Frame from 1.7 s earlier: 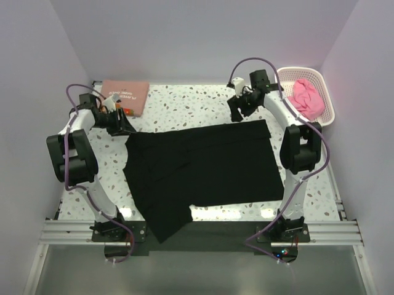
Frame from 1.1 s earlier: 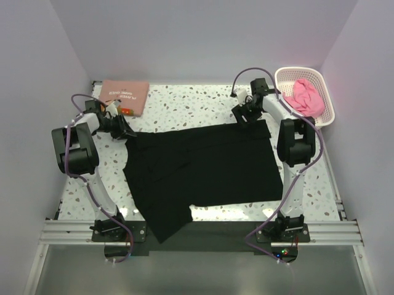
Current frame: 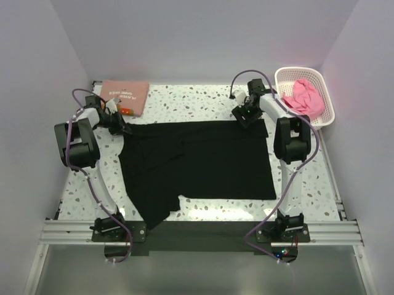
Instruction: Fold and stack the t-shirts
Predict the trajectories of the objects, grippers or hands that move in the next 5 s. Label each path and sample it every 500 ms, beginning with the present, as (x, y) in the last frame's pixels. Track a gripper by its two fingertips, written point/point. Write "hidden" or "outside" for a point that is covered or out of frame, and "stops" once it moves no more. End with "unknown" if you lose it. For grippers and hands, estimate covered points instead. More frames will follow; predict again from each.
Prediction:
black t-shirt: (191, 165) (189, 162) (188, 161) (188, 161) (188, 161) (188, 161) (189, 161) (191, 154) (192, 148) (191, 146) (191, 144)
robot's left gripper: (132, 133)/(132, 133) (119, 123)/(133, 125) (121, 122)/(129, 144) (135, 180)/(133, 201) (136, 186)/(133, 205) (141, 191)/(136, 207) (139, 195)/(139, 195) (135, 176)/(135, 176) (140, 150)/(140, 150) (139, 144)/(139, 144) (139, 142)/(139, 143)
robot's right gripper: (242, 129)/(250, 122) (241, 126)/(251, 117) (242, 155)/(248, 135) (260, 199)/(259, 190) (263, 196)/(262, 193) (262, 192)/(262, 192) (261, 187)/(261, 187) (266, 175)/(266, 175) (263, 163)/(263, 162) (260, 149)/(260, 149) (258, 147)/(258, 147)

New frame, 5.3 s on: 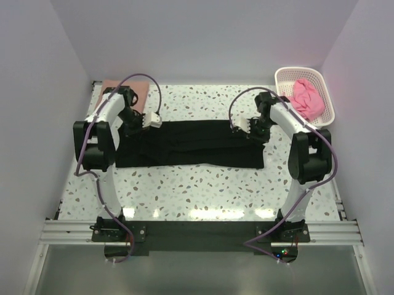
robot's left gripper: (140, 140)/(140, 141) (129, 131)/(130, 136) (117, 154)/(122, 157) (118, 158)/(124, 160) (120, 158)/(124, 160) (120, 160)/(120, 160) (116, 163)/(118, 165) (137, 143)/(140, 158) (159, 150)/(155, 166) (160, 156)/(158, 161) (165, 136)/(165, 136)
robot's right gripper: (258, 145)/(258, 145) (261, 143)/(265, 134) (261, 163)/(268, 160) (259, 164)/(267, 162) (257, 166)/(263, 165) (264, 159)/(264, 159) (263, 168)/(265, 167) (259, 152)/(263, 149) (254, 150)/(258, 148) stops

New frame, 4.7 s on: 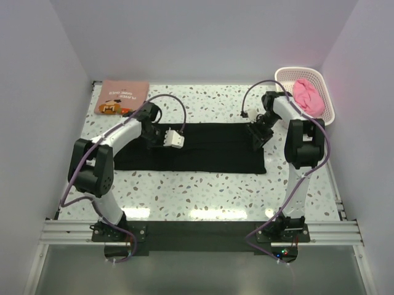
black t-shirt: (190, 147) (190, 147) (186, 144) (183, 143) (182, 144) (183, 145) (183, 145) (183, 145) (183, 145) (187, 146) (191, 147)
robot's left gripper: (164, 146)/(164, 146) (161, 132)/(161, 134) (142, 122)/(148, 128) (134, 119)/(144, 125) (125, 144)/(134, 148) (123, 153)/(132, 158) (145, 134)/(154, 144) (147, 136)/(147, 136) (141, 136)/(146, 143) (135, 141)/(144, 149) (128, 161)/(136, 168)
robot's right gripper: (254, 150)/(258, 148) (254, 151)/(258, 148) (255, 150)/(260, 148) (245, 151)/(249, 148) (246, 166)/(249, 163) (263, 163)/(266, 161) (251, 157)/(254, 155) (251, 157)/(254, 155) (251, 155)/(253, 153) (242, 156)/(245, 154) (256, 164)/(258, 162)

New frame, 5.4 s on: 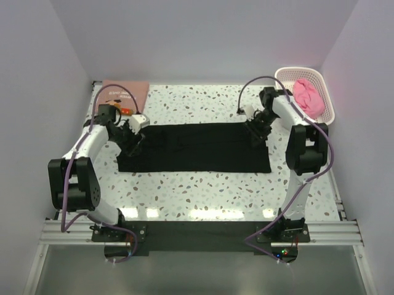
black t-shirt: (195, 148) (195, 148) (195, 148) (195, 148) (195, 148) (195, 148) (195, 148) (195, 148) (195, 148) (195, 148) (202, 157)
robot's left gripper: (134, 143)/(141, 152) (151, 139)/(159, 152) (157, 135)/(165, 147) (158, 133)/(164, 143) (159, 135)/(159, 135) (154, 134)/(154, 134) (153, 154)/(153, 154) (143, 134)/(147, 141) (150, 139)/(154, 144) (153, 147)/(158, 151) (153, 148)/(158, 152)
robot's right gripper: (252, 147)/(255, 144) (198, 131)/(202, 127) (175, 133)/(180, 131) (172, 136)/(176, 134) (174, 137)/(177, 135) (176, 136)/(176, 136) (176, 136)/(176, 136) (176, 136)/(179, 134) (215, 120)/(219, 117) (240, 143)/(243, 140) (248, 155)/(250, 152)

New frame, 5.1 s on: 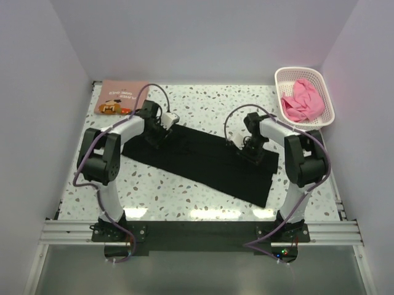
black t-shirt: (204, 161) (215, 148) (215, 148) (207, 156) (194, 167) (194, 166) (195, 164) (197, 154) (198, 149) stops
robot's left gripper: (159, 144)/(163, 148) (179, 111)/(184, 116) (176, 124)/(181, 128) (174, 139)/(179, 142) (175, 133)/(180, 136) (177, 134)/(182, 137) (177, 140)/(181, 143) (178, 126)/(183, 129) (171, 159)/(173, 167) (191, 200)/(189, 207) (203, 209)/(199, 215)
robot's right gripper: (252, 171)/(254, 168) (223, 188)/(224, 184) (241, 167)/(243, 165) (228, 190)/(229, 188) (193, 191)/(195, 189) (208, 136)/(211, 134) (212, 129)/(214, 128) (209, 114)/(214, 112) (210, 156)/(214, 152) (213, 182)/(217, 178) (232, 171)/(237, 168)

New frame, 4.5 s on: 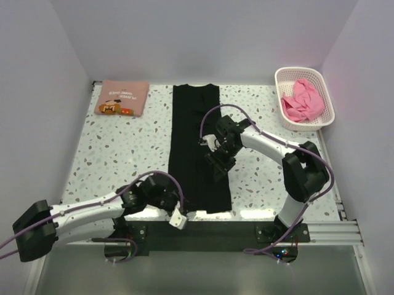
robot's left gripper: (195, 203)/(192, 210) (204, 209)/(199, 215) (211, 207)/(206, 212) (212, 208)/(210, 210) (212, 207)/(212, 207) (209, 207)/(209, 207) (205, 207)/(204, 208) (188, 183)/(184, 192) (168, 208)/(161, 216) (167, 208)/(161, 216) (168, 207)/(168, 208)
robot's right gripper: (216, 181)/(219, 177) (233, 172)/(237, 169) (236, 172)/(240, 169) (238, 172)/(242, 170) (237, 172)/(242, 170) (236, 171)/(240, 169) (233, 168)/(238, 167) (235, 168)/(236, 158) (228, 210)/(222, 201) (229, 216)/(223, 209) (224, 210)/(222, 208)

